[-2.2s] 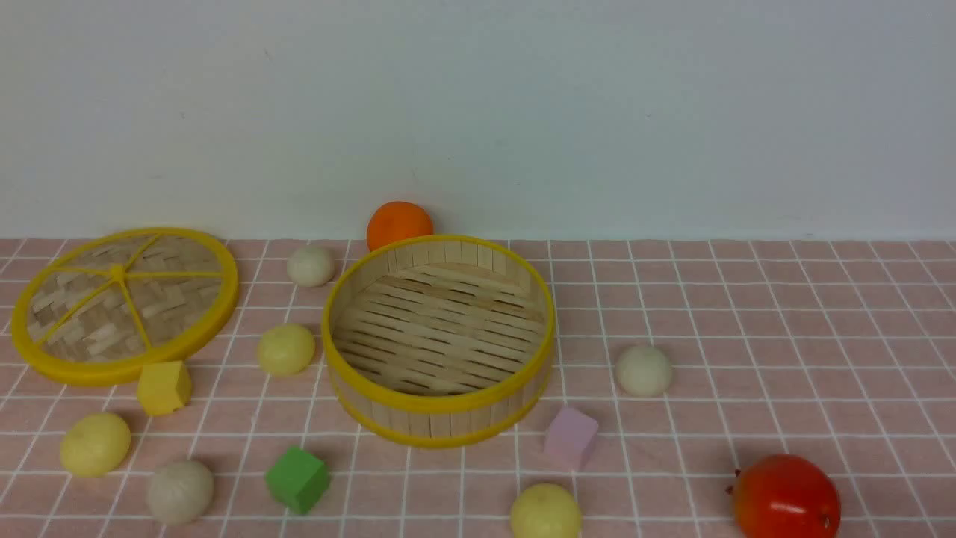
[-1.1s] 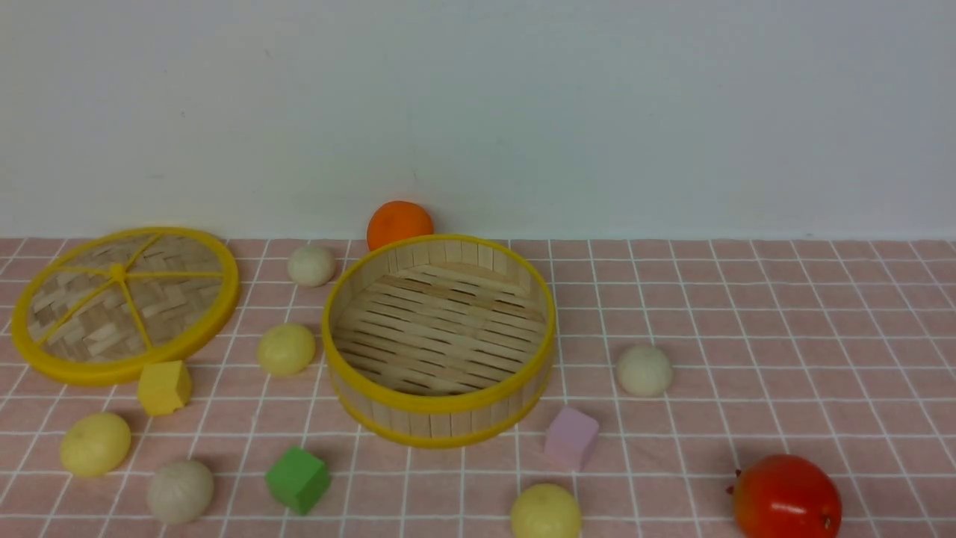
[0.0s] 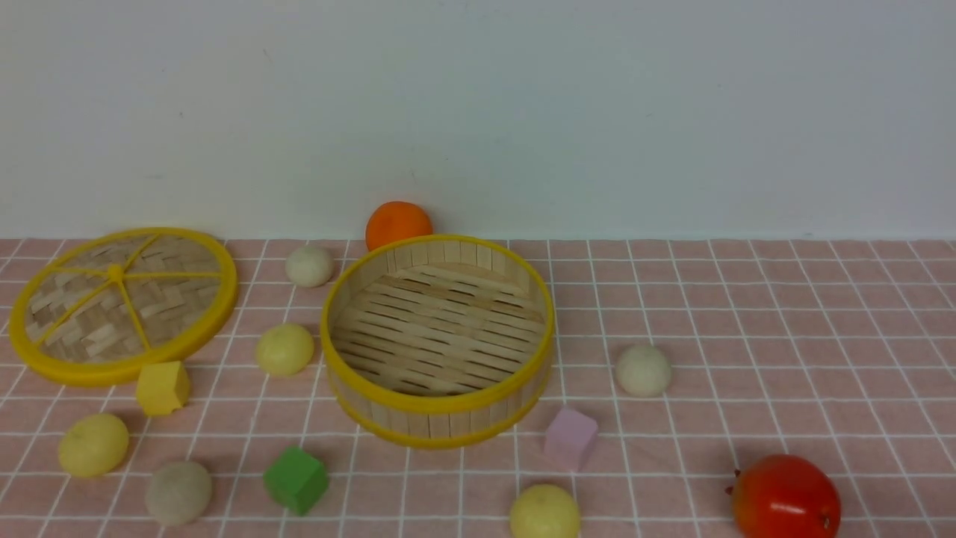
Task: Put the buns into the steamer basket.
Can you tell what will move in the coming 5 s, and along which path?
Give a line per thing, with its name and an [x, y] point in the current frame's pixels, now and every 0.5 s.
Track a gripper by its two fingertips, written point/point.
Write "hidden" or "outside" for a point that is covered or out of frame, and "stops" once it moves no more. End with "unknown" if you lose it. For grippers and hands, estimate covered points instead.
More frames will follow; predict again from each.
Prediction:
yellow bun: [96, 445] [96, 445] [96, 445] [96, 445] [96, 445] [179, 393] [263, 340] [337, 301] [372, 320] [380, 324] [379, 324]
robot's left gripper: outside outside [74, 354]/[108, 333] [23, 390]/[56, 371] [69, 433]/[99, 417] [76, 430]/[92, 421] [64, 297]/[66, 296] [359, 289]/[360, 288] [336, 276]/[376, 264] [256, 303]/[294, 298] [272, 338]/[293, 336]

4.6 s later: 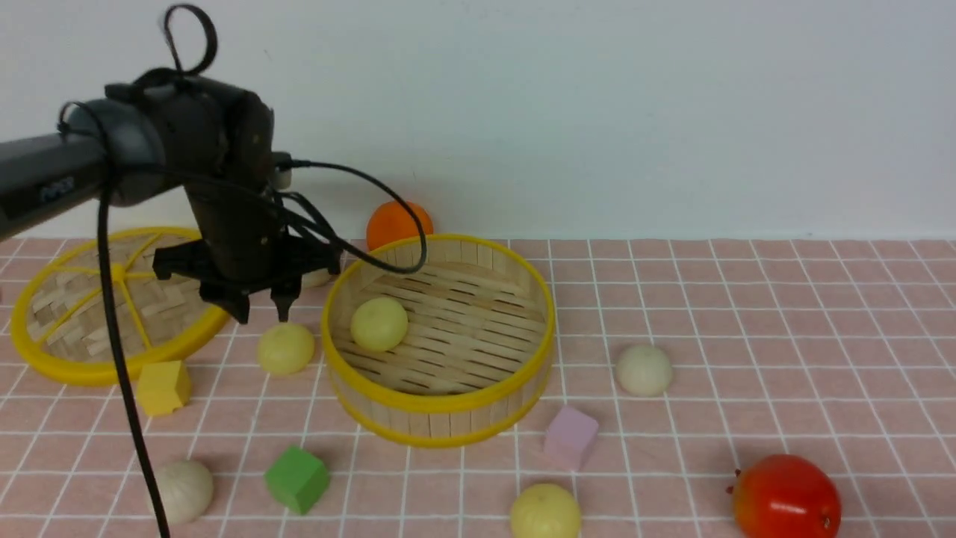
yellow bun: [285, 350] [285, 350] [362, 359] [424, 366] stops
white bun: [181, 490] [181, 490] [181, 490] [181, 490] [181, 490] [181, 490] [181, 490] [193, 450] [292, 344] [476, 329] [481, 346]
robot's left gripper: [253, 311]/[291, 307] [277, 332]/[283, 332] [377, 273]/[378, 273] [429, 347]/[434, 346] [289, 282]/[338, 281] [98, 440]/[133, 428] [156, 472]/[190, 462] [168, 469]/[180, 466] [287, 303]/[289, 302] [485, 306]/[486, 306] [462, 317]/[493, 308]

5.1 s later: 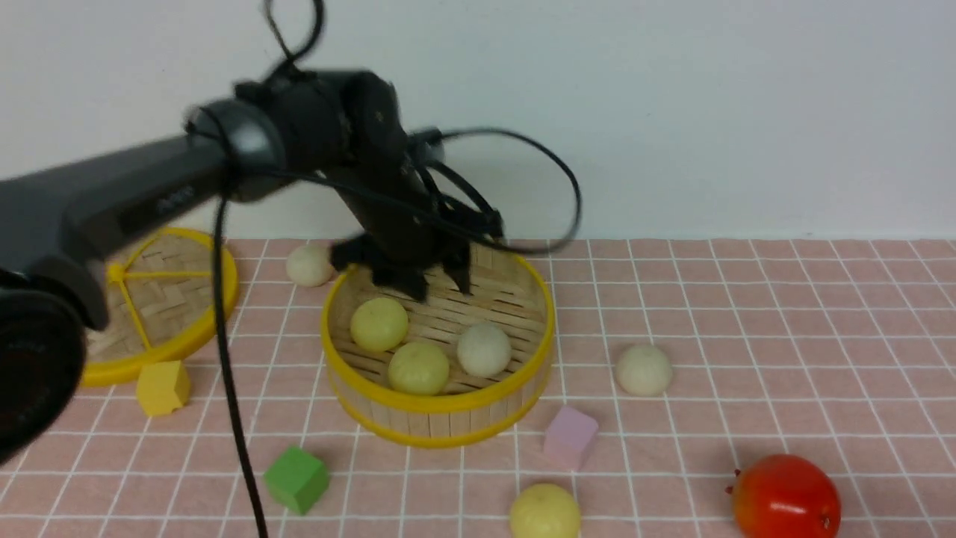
white bun: [311, 266] [311, 266] [311, 266] [311, 266] [311, 265] [359, 233] [402, 269] [408, 282] stops
robot's left gripper: [427, 280]/[468, 268] [277, 208]/[311, 194] [289, 236]/[319, 227] [299, 245]/[319, 239] [307, 243]/[309, 243] [337, 183]/[338, 182] [411, 242]/[412, 242] [397, 247]/[425, 240] [278, 109]/[346, 94] [1, 354]/[5, 354] outside

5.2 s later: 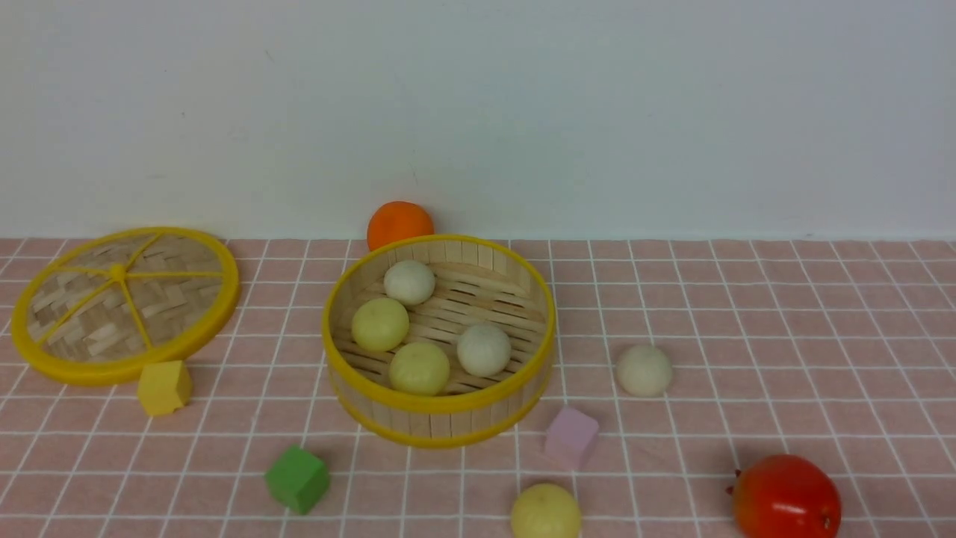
yellow bun: [545, 516] [545, 516] [545, 516] [545, 516] [545, 516] [545, 516] [545, 516] [545, 516] [545, 516] [545, 516] [495, 352]
robot's right gripper: outside outside outside outside outside outside [769, 332]/[796, 326] [549, 468]/[573, 455] [524, 500]/[555, 486] [529, 515]/[548, 505] [502, 349]/[504, 348]

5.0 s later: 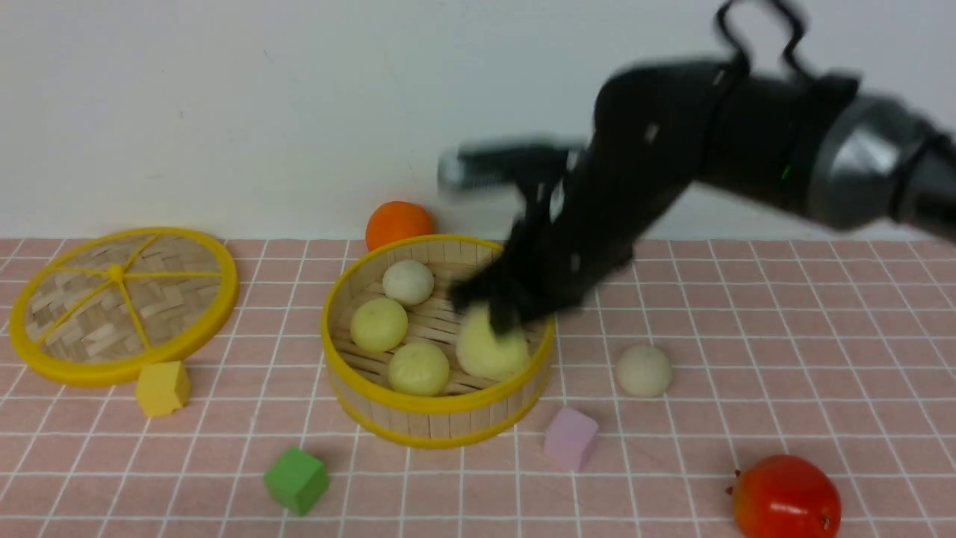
yellow bun: [491, 341] [475, 329] [459, 318] [442, 306] stops
white bun: [644, 371] [644, 371] [644, 371] [644, 371] [644, 371] [603, 333] [535, 270] [510, 275] [496, 297] stops
robot's right gripper: [499, 322]/[501, 321] [458, 257]/[460, 256] [442, 295]/[452, 294] [542, 267]/[598, 253] [633, 346]/[668, 343] [637, 363]/[646, 363] [556, 247]/[559, 247] [502, 291]/[509, 291] [560, 224]/[606, 212] [708, 340]/[708, 340] [779, 366]/[779, 366]

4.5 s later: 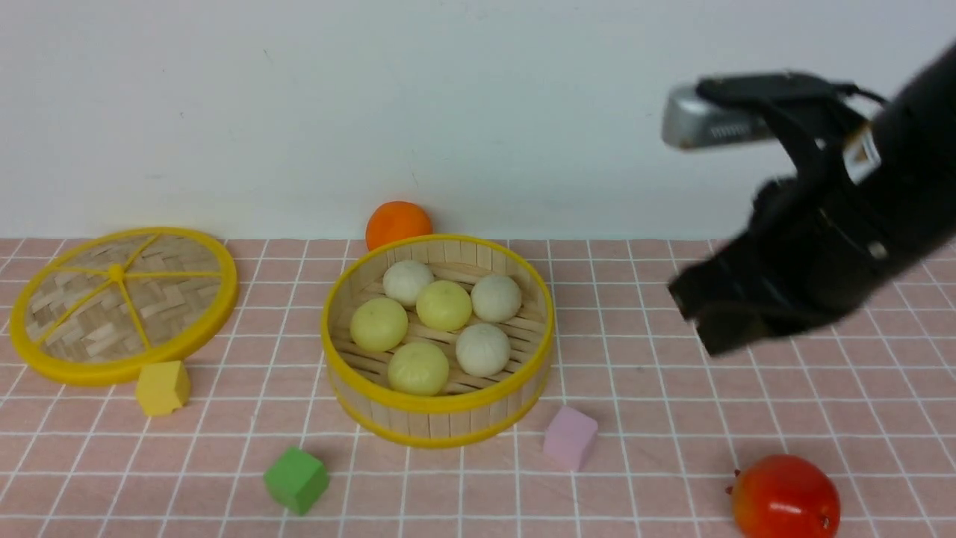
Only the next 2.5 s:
robot's right gripper: [708, 340]/[708, 340] [779, 366]/[779, 366] outside outside stops

